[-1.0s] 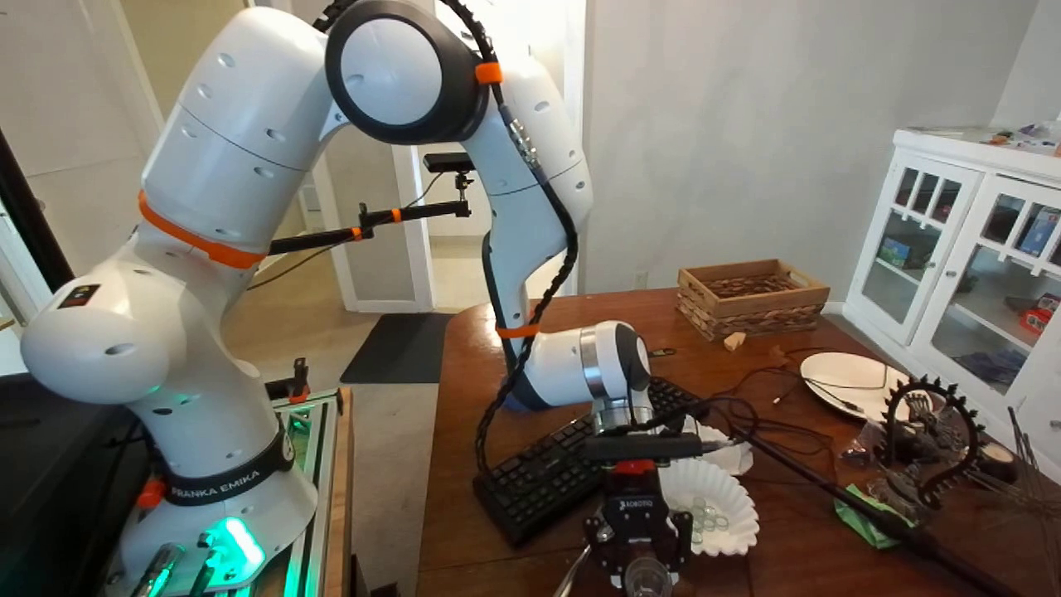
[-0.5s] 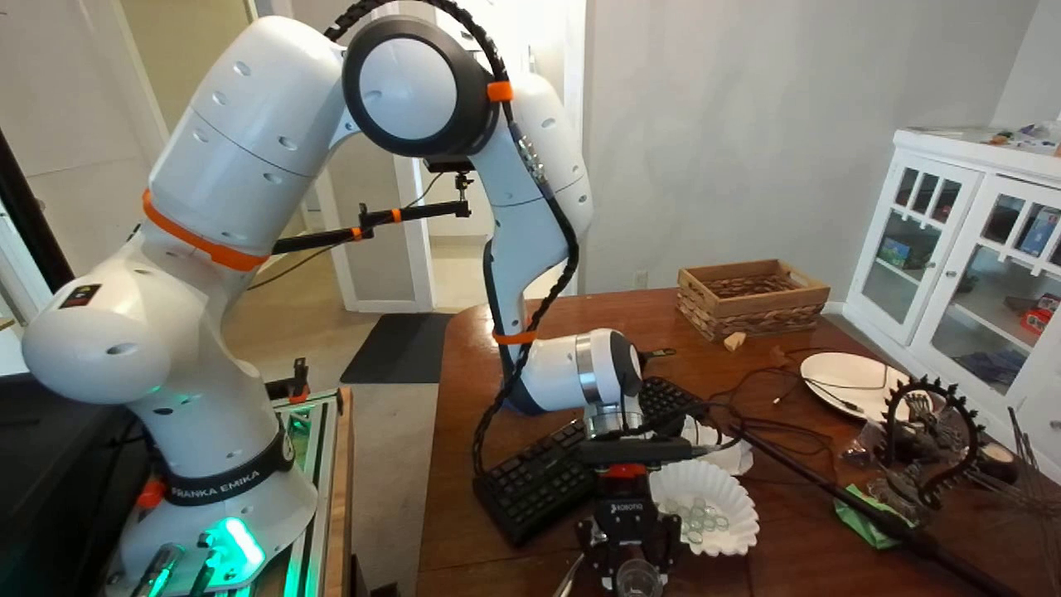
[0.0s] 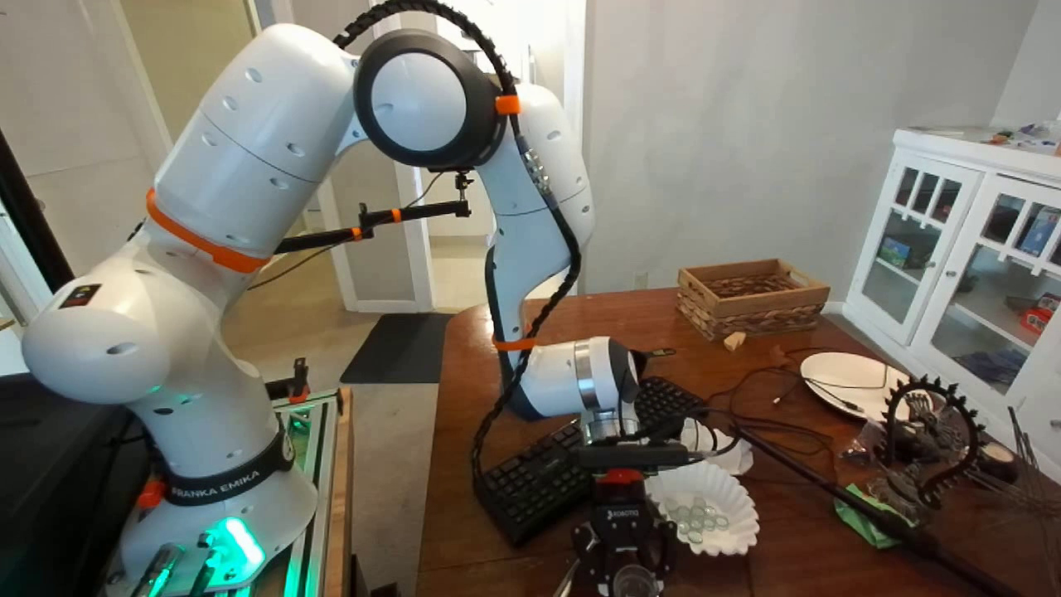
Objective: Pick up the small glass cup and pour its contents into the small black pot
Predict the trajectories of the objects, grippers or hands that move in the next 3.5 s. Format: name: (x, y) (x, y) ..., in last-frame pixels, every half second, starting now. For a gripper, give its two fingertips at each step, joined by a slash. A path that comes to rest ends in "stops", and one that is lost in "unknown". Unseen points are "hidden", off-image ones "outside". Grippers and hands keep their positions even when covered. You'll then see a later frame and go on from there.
gripper: outside outside outside (673, 555)/(620, 563) (665, 473)/(615, 482) (664, 416)/(623, 418) (652, 388)/(614, 381) (661, 363)/(630, 348)

